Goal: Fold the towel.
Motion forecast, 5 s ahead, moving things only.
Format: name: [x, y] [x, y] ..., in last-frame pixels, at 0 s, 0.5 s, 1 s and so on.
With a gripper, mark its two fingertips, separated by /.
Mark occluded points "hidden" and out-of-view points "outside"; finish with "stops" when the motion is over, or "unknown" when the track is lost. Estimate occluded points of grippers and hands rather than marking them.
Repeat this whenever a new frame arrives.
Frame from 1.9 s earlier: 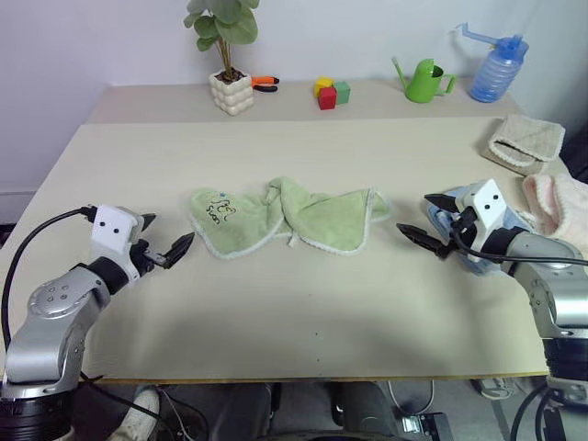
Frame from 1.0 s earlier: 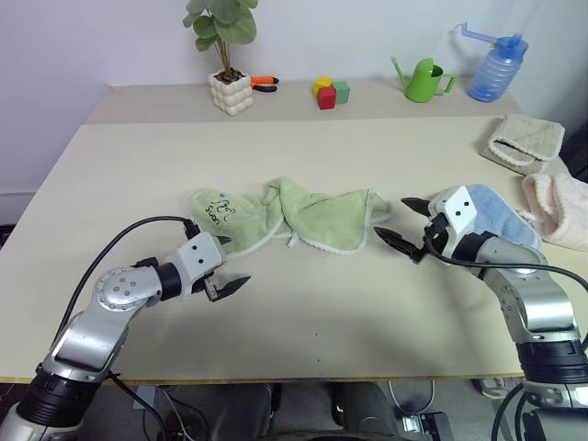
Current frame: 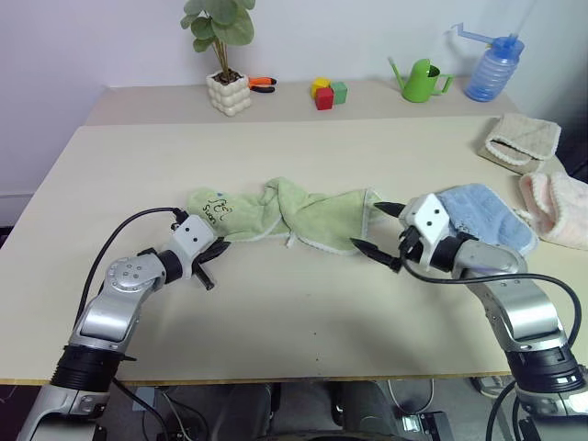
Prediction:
green towel: [287, 216] [287, 214] [286, 210] [284, 211] [284, 211] [284, 211] [283, 203] [286, 158] [289, 114] [284, 164] [276, 224]
left gripper: [224, 238]/[231, 242] [223, 231]/[228, 234] [224, 234]/[229, 238] [219, 238]/[224, 242] [219, 239]/[224, 243] [220, 239]/[226, 242] [216, 222]/[221, 226] [183, 145]/[188, 148] [150, 67]/[155, 70] [144, 151]/[149, 155] [146, 251]/[153, 257]
right gripper: [373, 204]/[349, 238] [345, 222]/[330, 261] [357, 230]/[356, 233] [364, 217]/[353, 242] [354, 209]/[342, 237] [376, 198]/[365, 230] [373, 184]/[366, 216] [402, 119]/[397, 141] [432, 54]/[429, 66] [422, 140]/[419, 149] [406, 233]/[405, 242]

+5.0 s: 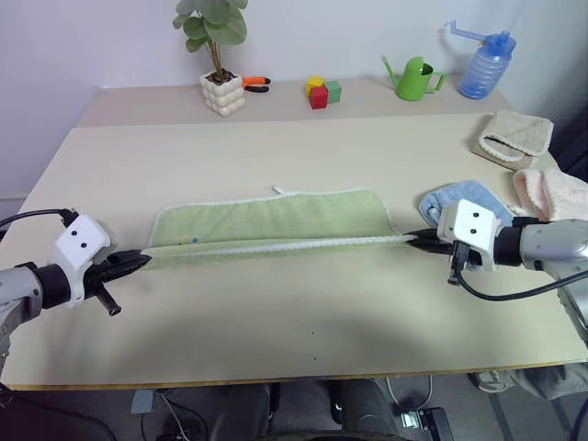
green towel: [276, 224] [273, 221] [270, 218] [269, 216] [269, 216] [266, 216] [299, 213] [300, 214] [284, 216] stops
left gripper: [146, 251]/[153, 257] [146, 229]/[159, 237] [145, 206]/[166, 217] [136, 196]/[162, 205] [219, 211]/[240, 227] [280, 229]/[297, 251] [279, 232]/[295, 254] [279, 225]/[296, 247] [272, 217]/[289, 236] [250, 206]/[271, 222] [208, 222]/[232, 227]
right gripper: [406, 233]/[405, 242] [397, 205]/[391, 221] [387, 177]/[376, 200] [410, 172]/[384, 191] [394, 202]/[382, 215] [372, 214]/[375, 223] [407, 200]/[408, 208] [371, 203]/[369, 209] [331, 206]/[328, 212] [345, 190]/[342, 194] [325, 209]/[323, 212]

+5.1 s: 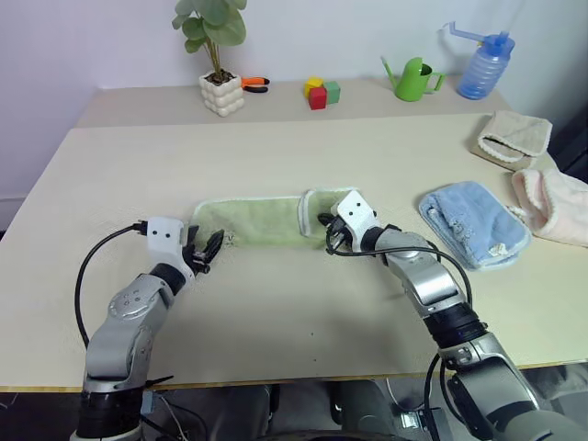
green towel: [282, 218] [282, 218] [287, 219] [280, 216] [252, 207] [264, 207] [271, 214] [274, 216] stops
left gripper: [198, 226]/[223, 230] [213, 245]/[220, 238] [210, 214]/[212, 208] [194, 215]/[194, 209] [179, 175]/[178, 168] [239, 174]/[247, 175] [281, 195]/[299, 208] [256, 187]/[263, 191] [255, 219]/[260, 222] [254, 219]/[258, 219] [255, 213]/[258, 209]
right gripper: [320, 215]/[318, 218] [316, 187]/[296, 229] [310, 193]/[291, 232] [312, 199]/[294, 239] [318, 199]/[298, 238] [327, 199]/[308, 232] [335, 202]/[319, 227] [329, 207]/[324, 216] [312, 221]/[309, 226] [314, 216]/[305, 234] [317, 208]/[299, 248]

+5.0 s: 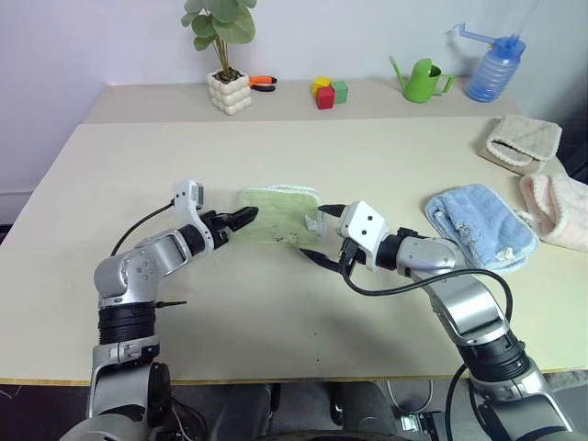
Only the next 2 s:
green towel: [277, 216] [262, 203] [149, 157] [124, 195] [116, 203]
left gripper: [255, 213]/[258, 209] [245, 205]/[248, 201] [138, 158]/[137, 152] [110, 203]/[108, 195] [147, 188]/[181, 197]
right gripper: [317, 208]/[299, 248] [322, 209]/[302, 249] [322, 208]/[302, 248] [322, 210]/[303, 250] [359, 191]/[335, 225]

